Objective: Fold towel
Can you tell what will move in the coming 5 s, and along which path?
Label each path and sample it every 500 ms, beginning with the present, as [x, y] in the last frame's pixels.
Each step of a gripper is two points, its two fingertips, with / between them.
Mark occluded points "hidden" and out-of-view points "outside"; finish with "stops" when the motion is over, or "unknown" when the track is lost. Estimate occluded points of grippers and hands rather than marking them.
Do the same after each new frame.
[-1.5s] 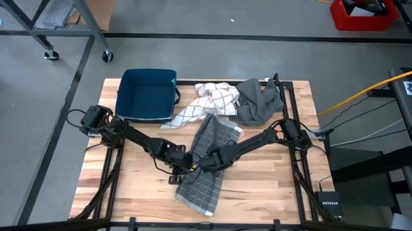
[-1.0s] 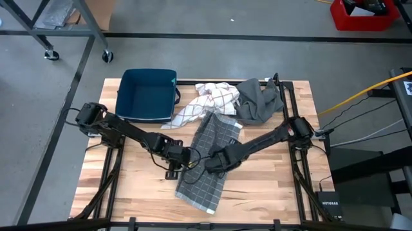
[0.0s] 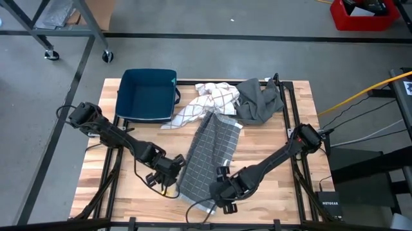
grey checked towel: [208, 163] [208, 163] [208, 163] [208, 163] [208, 163] [208, 165] [209, 171] [200, 178] [192, 182] [192, 182] [200, 170]
robot's left gripper: [178, 175]/[170, 180] [182, 178]/[173, 181] [186, 179]/[178, 181] [189, 181]/[181, 183] [189, 182]/[181, 185] [188, 184]/[183, 186] [186, 186]/[185, 186] [174, 196]/[174, 196] [165, 203]/[165, 203] [172, 202]/[172, 202] [184, 189]/[184, 189]
robot's right gripper: [219, 196]/[218, 188] [218, 203]/[217, 195] [218, 201]/[216, 194] [214, 203]/[211, 196] [208, 200]/[206, 193] [204, 200]/[203, 196] [200, 208]/[200, 208] [193, 221]/[193, 221] [188, 225]/[189, 223] [194, 214]/[194, 212] [214, 188]/[214, 185]

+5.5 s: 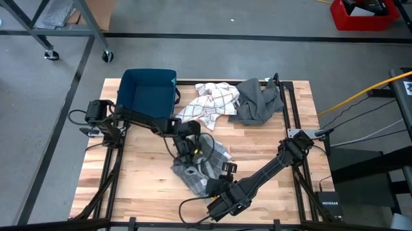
grey checked towel: [202, 164] [203, 156] [203, 150] [204, 150] [205, 161] [205, 163] stops
robot's left gripper: [193, 171]/[193, 171] [196, 151]/[196, 151] [196, 143]/[196, 144] [197, 136]/[197, 139] [199, 129]/[199, 132] [193, 137]/[192, 141] [187, 156]/[184, 160] [188, 159]/[186, 163] [188, 156]/[186, 160] [183, 142]/[181, 147] [159, 133]/[156, 138]
robot's right gripper: [220, 182]/[220, 180] [216, 176]/[216, 174] [209, 165]/[210, 163] [205, 175]/[205, 173] [206, 190]/[207, 188] [209, 189]/[210, 187] [205, 177]/[205, 175] [203, 170]/[204, 168] [206, 178]/[207, 176] [211, 161]/[212, 159] [240, 145]/[241, 143]

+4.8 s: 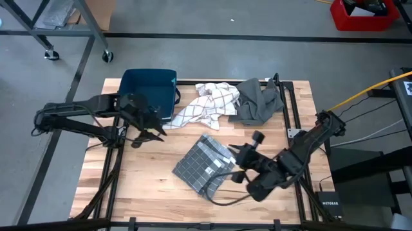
robot's left gripper: [166, 135]/[163, 140] [164, 127]/[162, 132] [174, 121]/[172, 126] [173, 122]/[171, 126] [173, 125]/[171, 130] [169, 131]/[166, 135] stops
robot's right gripper: [228, 148]/[230, 146] [251, 130]/[252, 129] [236, 145]/[237, 144] [212, 159]/[212, 158] [215, 147]/[215, 146] [212, 146]/[213, 145] [213, 138]/[214, 137] [205, 145]/[206, 143] [197, 141]/[199, 138] [195, 145]/[197, 141] [194, 160]/[197, 147]

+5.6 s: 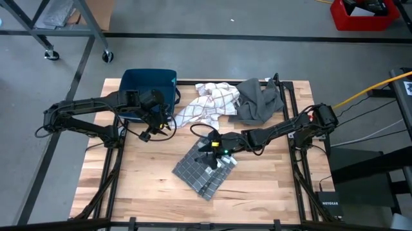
robot's left gripper: [170, 130]/[167, 134] [170, 132]/[167, 136] [173, 141]/[170, 145] [172, 154]/[169, 158] [170, 160]/[165, 162] [175, 154]/[171, 156] [181, 151]/[175, 155] [182, 150]/[177, 155] [166, 137]/[162, 145] [170, 151]/[166, 158] [170, 155]/[165, 161]
robot's right gripper: [195, 159]/[199, 150] [198, 165]/[202, 156] [205, 179]/[209, 167] [210, 194]/[211, 178] [208, 197]/[210, 181] [208, 197]/[210, 181] [208, 197]/[210, 181] [208, 197]/[210, 181] [213, 178]/[217, 162] [203, 194]/[207, 178] [201, 203]/[205, 189]

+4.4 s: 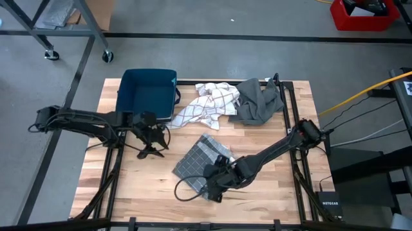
grey checked towel: [205, 166] [205, 166] [205, 166] [205, 166] [205, 166] [205, 166] [203, 167] [197, 178] [186, 187] [180, 190] [177, 190]
robot's left gripper: [168, 150]/[164, 156] [170, 154]/[165, 161] [171, 157]/[165, 163] [180, 163]/[174, 167] [183, 163]/[177, 166] [186, 165]/[180, 168] [184, 167]/[181, 169] [177, 178]/[177, 179] [163, 188]/[163, 188] [159, 189]/[159, 189] [153, 190]/[153, 190]
robot's right gripper: [207, 188]/[211, 172] [201, 205]/[205, 190] [202, 203]/[206, 188] [207, 199]/[207, 183] [214, 200]/[211, 184] [212, 196]/[209, 181] [204, 192]/[206, 183] [199, 203]/[199, 202] [191, 212]/[192, 212] [188, 215]/[188, 214] [189, 211]/[189, 211]

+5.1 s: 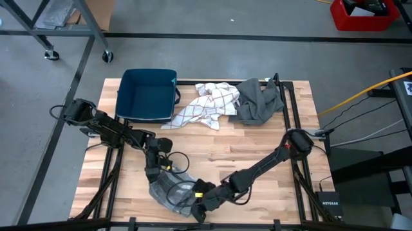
grey checked towel: [176, 190] [176, 190] [176, 190] [175, 193] [177, 189] [182, 180] [183, 177] [178, 176] [175, 175] stops
robot's left gripper: [153, 190]/[153, 190] [153, 190]/[153, 190] [154, 190]/[154, 190] [153, 190]/[153, 190] [153, 190]/[153, 190] [166, 180]/[166, 180] [165, 180]/[165, 180] [162, 187]/[162, 187] [160, 187]/[160, 187] [157, 184]/[154, 187] [149, 174]/[146, 178]
robot's right gripper: [191, 210]/[192, 210] [197, 213]/[197, 212] [197, 212]/[197, 212] [199, 217]/[201, 213] [183, 214]/[185, 209] [180, 206]/[181, 201] [181, 209]/[183, 204] [183, 188]/[186, 184] stops

